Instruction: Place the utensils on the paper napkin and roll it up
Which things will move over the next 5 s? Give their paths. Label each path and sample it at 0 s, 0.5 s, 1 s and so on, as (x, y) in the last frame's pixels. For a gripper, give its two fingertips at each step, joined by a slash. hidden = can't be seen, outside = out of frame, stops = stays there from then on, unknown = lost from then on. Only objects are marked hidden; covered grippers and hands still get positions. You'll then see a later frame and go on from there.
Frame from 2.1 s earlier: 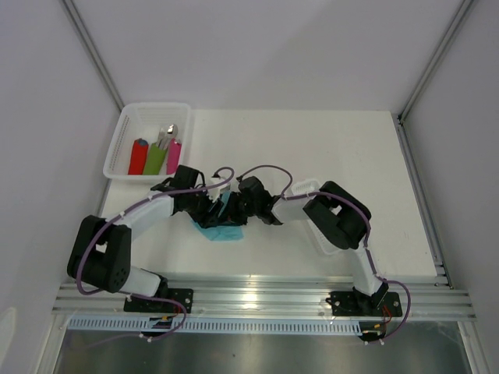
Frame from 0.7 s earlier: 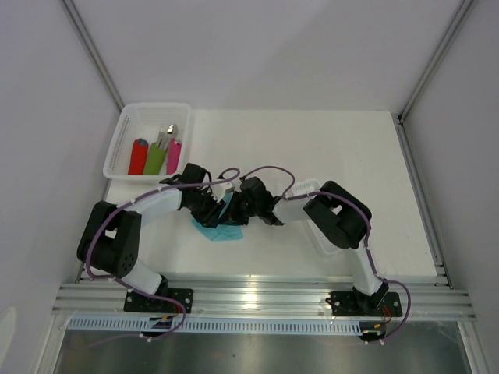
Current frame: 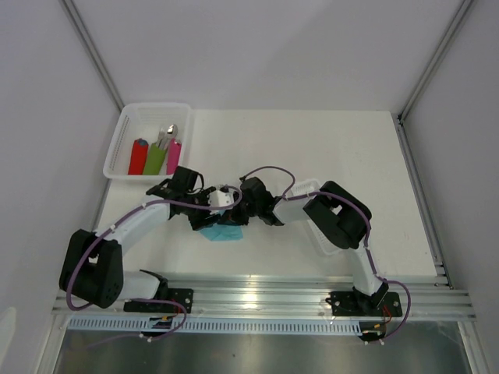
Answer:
robot's left gripper: (210, 210)/(212, 225) (215, 222)/(212, 232) (215, 225)/(213, 229) (214, 224)/(214, 224) (213, 220)/(213, 220) (211, 222)/(211, 222) (214, 217)/(213, 222) (201, 201)/(204, 211) (190, 209)/(197, 217) (195, 216)/(197, 218) (206, 209)/(206, 209)

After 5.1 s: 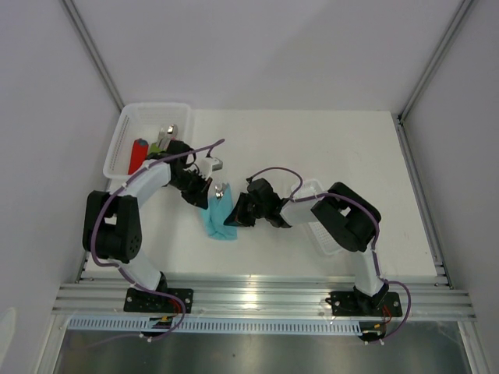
robot's left gripper: (207, 208)/(207, 208) (224, 209)/(224, 209) (229, 209)/(229, 209) (230, 208)/(230, 208) (230, 209)/(230, 209) (232, 209)/(232, 209) (237, 208)/(237, 208) (237, 212)/(237, 212) stops
robot's right gripper: (225, 222)/(225, 222) (226, 222)/(226, 222) (227, 221)/(227, 221) (234, 218)/(234, 218) (240, 213)/(243, 213) (236, 217)/(237, 218) (233, 220)/(233, 220) (232, 219)/(233, 219) (240, 221)/(242, 222) (233, 219)/(241, 222) (225, 215)/(235, 217)

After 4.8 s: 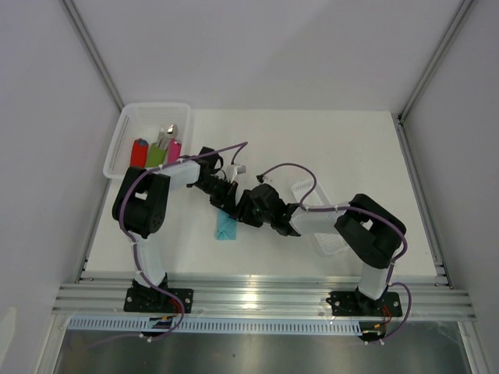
teal paper napkin: (227, 213) (227, 213) (228, 213) (231, 213) (233, 213) (236, 213) (239, 213) (241, 213) (245, 213) stops
robot's left gripper: (236, 216)/(237, 216) (236, 215)/(237, 215) (236, 214)/(238, 215) (232, 201)/(236, 203) (226, 219)/(228, 221) (229, 225)/(231, 228) (230, 225)/(232, 229) (230, 226)/(233, 231) (234, 227)/(237, 232) stops
robot's right gripper: (230, 216)/(239, 218) (227, 217)/(236, 219) (233, 219)/(235, 220) (239, 218)/(239, 218) (238, 217)/(240, 218) (239, 217)/(243, 219) (244, 219)/(244, 220) (248, 219)/(248, 219) (246, 219)/(250, 221) (250, 224)/(254, 225) (256, 228)/(256, 228)

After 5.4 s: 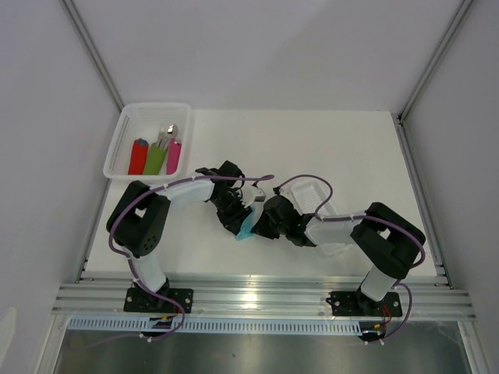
robot's left gripper: (236, 228)/(238, 233) (237, 228)/(239, 233) (238, 229)/(241, 234) (239, 230)/(242, 234) (241, 229)/(243, 234) (242, 229)/(244, 234) (242, 229)/(244, 234) (241, 227)/(244, 232) (242, 226)/(244, 232) (240, 239)/(242, 245) (241, 245)/(241, 252)
robot's right gripper: (252, 230)/(252, 230) (248, 232)/(248, 232) (247, 232)/(247, 232) (247, 232)/(247, 232) (248, 233)/(248, 233) (252, 227)/(254, 228) (252, 219)/(254, 221) (254, 220)/(254, 220) (251, 226)/(251, 226) (249, 230)/(249, 230) (250, 230)/(250, 230)

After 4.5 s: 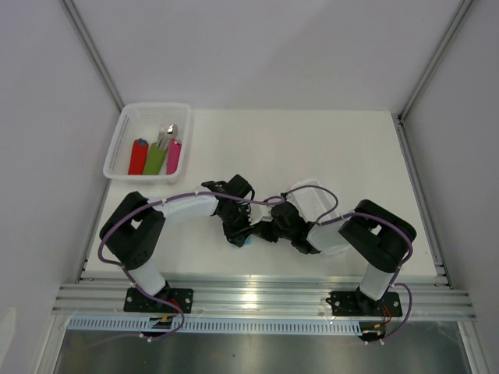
robot's left gripper: (240, 239)/(242, 246) (241, 245)/(242, 251) (244, 236)/(244, 237) (245, 238)/(245, 239) (245, 238)/(246, 240) (246, 238)/(246, 240) (245, 237)/(246, 241) (239, 234)/(242, 243) (224, 217)/(228, 223) (224, 225)/(228, 229) (226, 225)/(229, 228)
robot's right gripper: (249, 230)/(249, 230) (250, 230)/(250, 230) (251, 230)/(251, 230) (250, 231)/(250, 231) (259, 229)/(260, 230) (253, 223)/(254, 223) (249, 220)/(253, 221) (248, 220)/(252, 221) (245, 219)/(251, 221) (240, 219)/(247, 222) (237, 221)/(242, 224)

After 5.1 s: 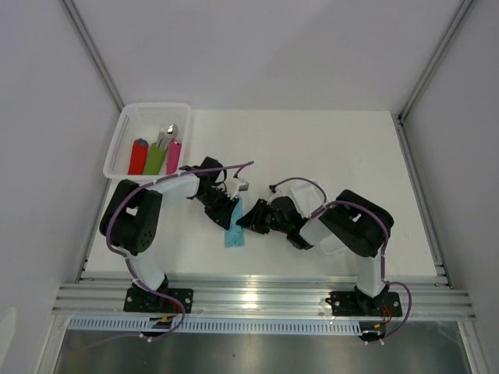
teal paper napkin: (235, 222) (235, 222) (239, 222) (244, 224) (244, 225) (245, 226) (245, 226) (243, 226) stops
robot's left gripper: (226, 225)/(229, 228) (225, 224)/(229, 228) (220, 215)/(224, 220) (220, 214)/(224, 218) (227, 220)/(231, 224) (231, 225)/(235, 228) (231, 224)/(235, 228) (231, 225)/(235, 228) (232, 224)/(235, 228) (229, 220)/(233, 225) (218, 216)/(223, 221)
robot's right gripper: (237, 222)/(241, 224) (241, 223)/(241, 223) (246, 223)/(246, 223) (251, 225)/(251, 225) (249, 226)/(251, 226) (253, 226)/(260, 226) (249, 225)/(258, 226) (244, 227)/(253, 228) (239, 228)/(243, 229) (242, 230)/(242, 230) (244, 229)/(244, 229)

